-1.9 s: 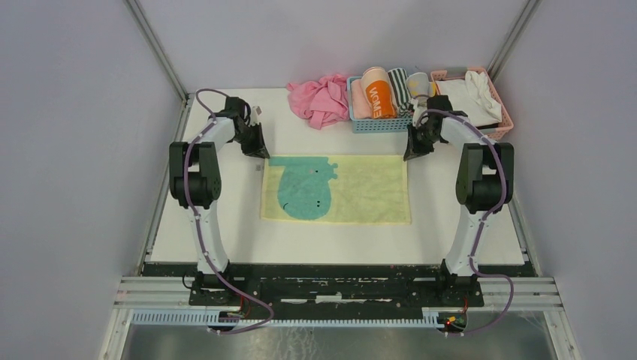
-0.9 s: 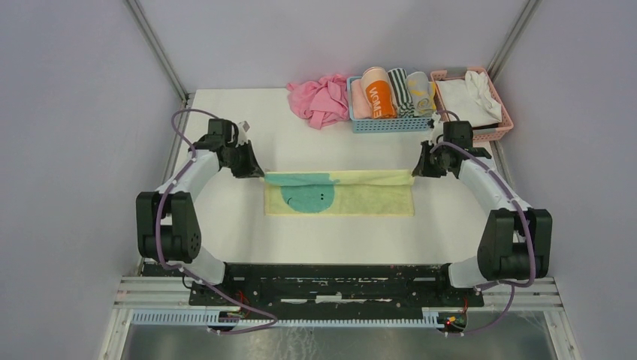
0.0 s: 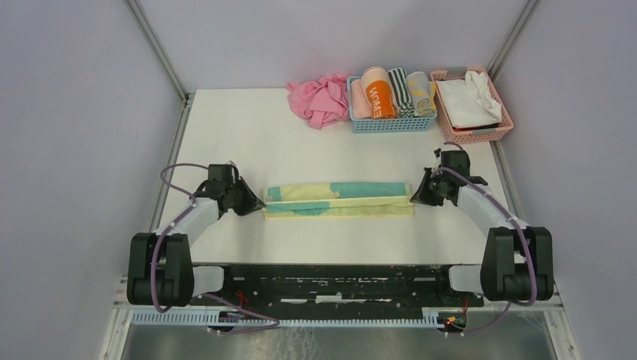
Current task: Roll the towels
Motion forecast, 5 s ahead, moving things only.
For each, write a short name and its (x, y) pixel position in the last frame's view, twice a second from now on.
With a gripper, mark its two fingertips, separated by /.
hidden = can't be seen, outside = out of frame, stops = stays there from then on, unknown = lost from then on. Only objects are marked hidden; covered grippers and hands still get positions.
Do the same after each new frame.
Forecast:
yellow and teal towel: (339, 200) (335, 201) (333, 202) (333, 201) (332, 201) (332, 201) (333, 200) (333, 198) (334, 193) (333, 182) (332, 180)
robot's left gripper: (262, 205)/(262, 205) (260, 211)/(261, 210) (249, 210)/(260, 201) (261, 216)/(273, 207) (253, 220)/(266, 210) (253, 226)/(264, 216) (256, 228)/(263, 221) (260, 223)/(260, 223) (260, 194)/(260, 194) (255, 161)/(255, 161) (255, 174)/(255, 174)
robot's right gripper: (413, 199)/(413, 199) (414, 203)/(417, 204) (409, 204)/(416, 207) (399, 213)/(408, 218) (397, 208)/(404, 213) (402, 207)/(402, 207) (401, 208)/(401, 208) (401, 208)/(401, 208) (407, 184)/(407, 184) (404, 145)/(404, 145) (402, 148)/(402, 148)

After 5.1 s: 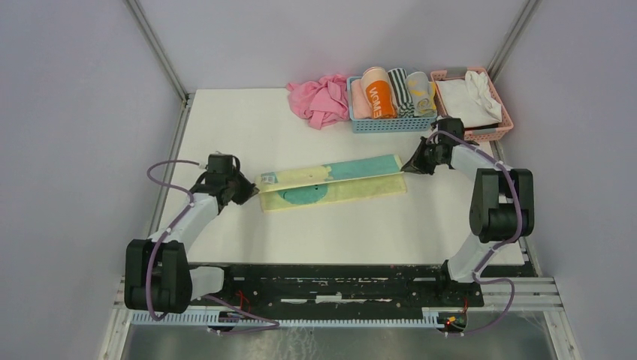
yellow and teal towel: (332, 183) (334, 187) (334, 189) (334, 190) (334, 189) (333, 194) (332, 201) stops
robot's left gripper: (256, 190)/(256, 190) (259, 212)/(259, 212) (259, 214)/(259, 213) (256, 197)/(263, 190) (269, 191)/(271, 189) (268, 195)/(271, 192) (258, 192)/(267, 185) (257, 200)/(262, 195) (250, 199)/(263, 187) (234, 189)/(255, 175) (231, 191)/(254, 179)
robot's right gripper: (404, 168)/(404, 168) (406, 187)/(406, 187) (407, 191)/(407, 192) (409, 172)/(416, 175) (391, 163)/(395, 166) (401, 169)/(405, 172) (403, 166)/(410, 169) (391, 183)/(397, 185) (398, 180)/(408, 181) (395, 194)/(404, 194) (398, 198)/(398, 198)

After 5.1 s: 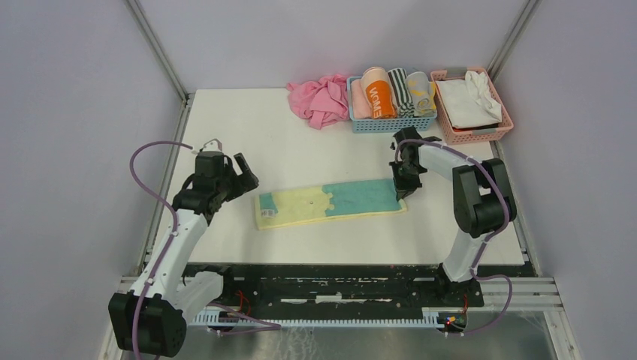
yellow and teal towel: (330, 202) (370, 200) (363, 200) (355, 203) (352, 204) (352, 205) (352, 205) (351, 205) (351, 205) (354, 204) (357, 203)
robot's left gripper: (232, 190)/(255, 179) (256, 199)/(276, 189) (288, 209)/(302, 202) (304, 211)/(311, 207) (312, 211)/(313, 210) (314, 212)/(314, 211) (314, 212)/(315, 211) (313, 211)/(314, 211) (302, 211)/(306, 209) (309, 209)/(316, 207) (327, 197)/(332, 195)
robot's right gripper: (400, 198)/(400, 198) (444, 178)/(444, 178) (397, 180)/(397, 180) (351, 198)/(351, 198) (332, 201)/(332, 201) (325, 207)/(327, 207) (322, 207)/(322, 206) (325, 213)/(329, 212) (339, 197)/(348, 195) (368, 202)/(377, 203) (368, 180)/(374, 183)

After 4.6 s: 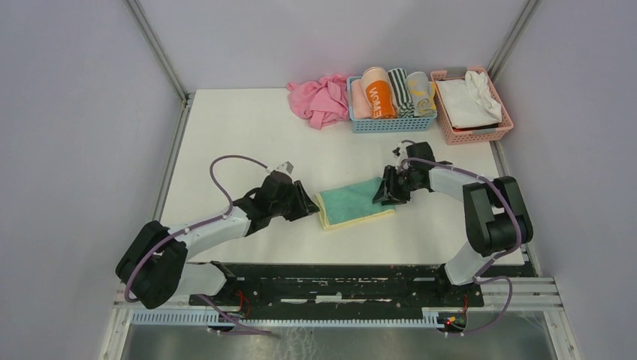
yellow and teal towel: (355, 203) (357, 204) (354, 203) (350, 201) (343, 203) (334, 203) (331, 201) (331, 198) (331, 196) (329, 196) (323, 197)
robot's left gripper: (312, 211)/(318, 208) (332, 193)/(337, 191) (323, 204)/(325, 204) (315, 201)/(317, 200) (312, 188)/(316, 187) (302, 176)/(316, 173) (288, 203)/(303, 198) (312, 174)/(325, 169) (305, 173)/(320, 169) (318, 201)/(329, 198) (307, 191)/(322, 187)
robot's right gripper: (374, 200)/(381, 203) (366, 174)/(371, 178) (373, 174)/(377, 179) (361, 187)/(365, 190) (357, 211)/(362, 214) (332, 205)/(340, 205) (357, 215)/(369, 214) (336, 225)/(345, 225) (348, 195)/(358, 196) (337, 215)/(344, 217) (325, 220)/(333, 218)

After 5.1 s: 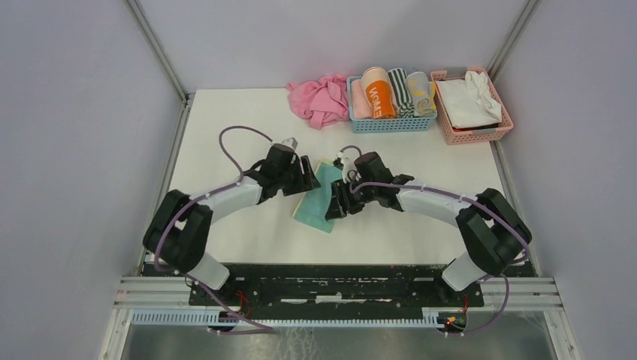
yellow and teal towel: (320, 197) (323, 195) (325, 194) (324, 195) (324, 198) (322, 199) (320, 198) (318, 194) (319, 191) (320, 187) (322, 184)
robot's left gripper: (304, 188)/(319, 185) (273, 207)/(291, 198) (271, 219)/(287, 208) (279, 224)/(294, 211) (290, 224)/(300, 213) (293, 216)/(297, 212) (286, 216)/(290, 213) (274, 217)/(289, 203) (281, 217)/(294, 207) (295, 203)/(302, 197) (297, 200)/(302, 196)
robot's right gripper: (326, 218)/(334, 215) (325, 234)/(331, 222) (323, 234)/(326, 225) (321, 229)/(321, 229) (317, 231)/(317, 231) (318, 232)/(318, 232) (315, 226)/(315, 226) (317, 222)/(317, 222) (318, 215)/(318, 215) (319, 214)/(319, 214) (322, 211)/(323, 211)

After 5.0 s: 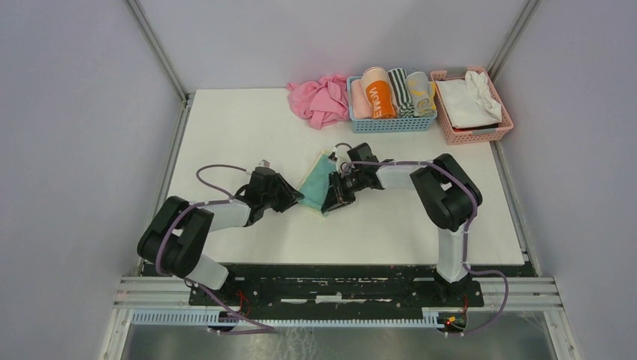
robot's left gripper: (297, 200)/(302, 195) (301, 197)/(305, 192) (301, 196)/(306, 192) (286, 216)/(297, 206) (279, 224)/(290, 213) (286, 215)/(295, 206) (293, 204)/(299, 198) (295, 201)/(301, 195) stops
robot's right gripper: (322, 210)/(324, 210) (314, 213)/(322, 204) (319, 212)/(322, 207) (310, 220)/(310, 220) (311, 223)/(311, 223) (312, 221)/(312, 221) (315, 218)/(319, 218) (313, 219)/(318, 212) (313, 220)/(318, 212) (313, 218)/(319, 209) (316, 215)/(322, 206)

